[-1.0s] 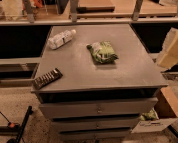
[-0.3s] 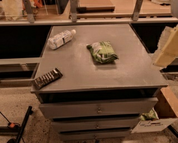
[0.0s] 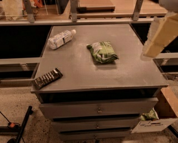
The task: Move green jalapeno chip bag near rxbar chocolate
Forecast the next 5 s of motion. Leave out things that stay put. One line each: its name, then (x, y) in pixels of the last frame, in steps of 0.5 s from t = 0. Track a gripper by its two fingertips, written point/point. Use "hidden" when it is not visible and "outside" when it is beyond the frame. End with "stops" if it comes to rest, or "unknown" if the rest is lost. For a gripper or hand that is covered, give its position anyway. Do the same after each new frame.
green jalapeno chip bag: (103, 52) (103, 52) (103, 52) (103, 52) (103, 52) (103, 52) (103, 52) (102, 51) (102, 50) (101, 48) (98, 44)
robot gripper with yellow fingers: (146, 58)/(146, 49) (123, 53)/(123, 43) (103, 57)/(102, 46) (105, 57)/(104, 46) (106, 57)/(106, 46) (110, 62)/(109, 49) (112, 67)/(111, 53) (109, 63)/(108, 51) (105, 59)/(105, 49) (105, 53)/(105, 46) (103, 48)/(103, 42)

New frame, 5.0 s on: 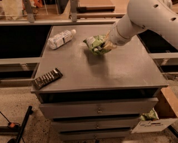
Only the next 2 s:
green jalapeno chip bag: (98, 44) (90, 43) (81, 44) (74, 47) (71, 49)
robot gripper with yellow fingers: (103, 48)/(103, 42) (96, 47)/(95, 41) (88, 47)/(87, 41) (82, 49)/(82, 43) (80, 51)/(80, 45)

